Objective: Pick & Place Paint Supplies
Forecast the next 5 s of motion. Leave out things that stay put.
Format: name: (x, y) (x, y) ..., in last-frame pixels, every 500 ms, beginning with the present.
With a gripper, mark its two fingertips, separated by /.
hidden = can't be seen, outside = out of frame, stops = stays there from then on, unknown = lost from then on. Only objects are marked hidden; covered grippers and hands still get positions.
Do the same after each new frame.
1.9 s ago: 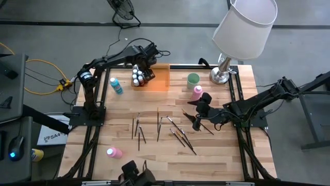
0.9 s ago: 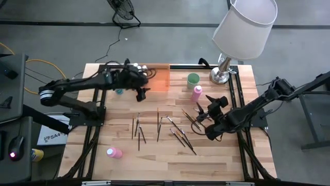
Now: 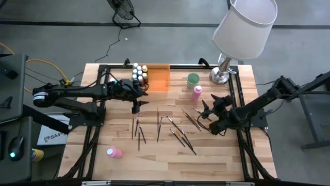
pink paint bottle: (196, 93) (196, 93) (196, 93) (196, 93) (196, 93) (195, 93) (185, 88) (168, 79) (154, 71) (152, 64) (154, 64)
robot's left gripper: (148, 94)/(149, 101) (148, 96)/(148, 103) (148, 97)/(148, 104) (148, 97)/(148, 104) (148, 98)/(148, 105) (148, 98)/(148, 105) (147, 98)/(147, 105) (143, 95)/(144, 102) (138, 96)/(138, 102) stops
robot's right gripper: (202, 99)/(211, 94) (200, 96)/(207, 89) (198, 92)/(204, 85) (194, 90)/(200, 84) (193, 88)/(197, 85) (194, 88)/(196, 86) (186, 85)/(188, 82) (164, 73)/(166, 70) (149, 65)/(151, 62) (147, 58)/(149, 55) (151, 59)/(152, 56)

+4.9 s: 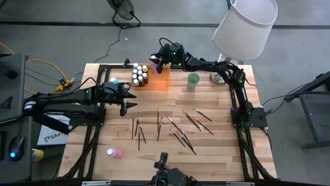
robot's left gripper: (136, 96)/(137, 103) (137, 96)/(138, 103) (136, 96)/(138, 103) (136, 96)/(138, 103) (135, 93)/(136, 99) (129, 87)/(132, 93) (129, 85)/(133, 91) (131, 81)/(135, 87) (120, 75)/(127, 80) (114, 75)/(121, 79) (109, 77)/(116, 81)
robot's right gripper: (150, 58)/(151, 55) (151, 58)/(152, 55) (149, 60)/(150, 57) (149, 60)/(150, 56) (154, 55)/(155, 51) (169, 77)/(170, 72) (178, 99)/(179, 95) (179, 109)/(180, 103) (181, 112)/(183, 107) stops

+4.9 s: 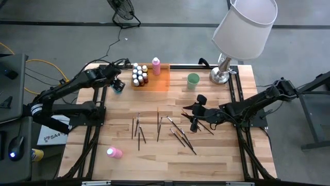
blue paint bottle: (117, 86) (116, 86) (116, 86) (119, 86) (131, 81) (141, 73) (149, 73) (152, 72) (151, 72) stops
small dark paint bottle: (137, 83) (137, 83) (137, 83) (137, 83) (142, 84) (148, 85) stops
robot's left gripper: (110, 76)/(117, 80) (109, 78)/(116, 81) (111, 79)/(114, 81) (113, 79)/(116, 81) (119, 71)/(122, 73) (135, 64)/(138, 67) (147, 64)/(149, 68) (150, 65)/(152, 68) (147, 64)/(150, 67) stops
robot's right gripper: (182, 114)/(183, 108) (182, 114)/(183, 108) (182, 114)/(183, 108) (188, 114)/(188, 109) (195, 117)/(194, 112) stops

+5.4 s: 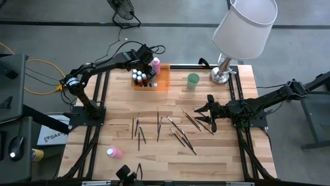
robot's left gripper: (147, 64)/(150, 68) (147, 64)/(150, 68) (147, 57)/(152, 64) (134, 86)/(136, 95) (118, 113)/(118, 123) (109, 132)/(105, 142) (108, 142)/(103, 152) (112, 143)/(107, 152) (115, 146)/(109, 155) (116, 147)/(111, 156) (115, 149)/(113, 154)

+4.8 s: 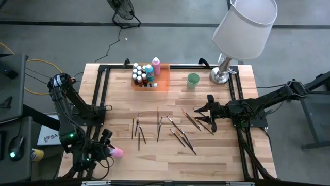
pink paint bottle: (115, 152) (120, 150) (140, 126) (154, 96) (157, 80) (158, 75) stops
robot's left gripper: (115, 148)/(112, 154) (119, 145)/(118, 150) (137, 120)/(138, 124) (152, 83)/(153, 87) (157, 67)/(159, 70) (154, 67)/(157, 69) (153, 67)/(156, 71) (154, 67)/(156, 71) (153, 66)/(157, 72) (148, 66)/(153, 73) (130, 90)/(135, 96)

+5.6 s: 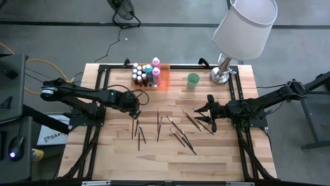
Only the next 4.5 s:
thin black paintbrush: (133, 128) (133, 128) (133, 128) (133, 128) (133, 128) (133, 128) (129, 127) (126, 125) (129, 123) (146, 116)
robot's left gripper: (129, 105)/(135, 110) (127, 108)/(134, 111) (132, 111)/(139, 114) (130, 111)/(137, 113) (130, 113)/(135, 114) (131, 114)/(134, 115) (132, 114)/(133, 115) (133, 115)/(133, 115) (138, 113)/(138, 113) (154, 110)/(154, 110)

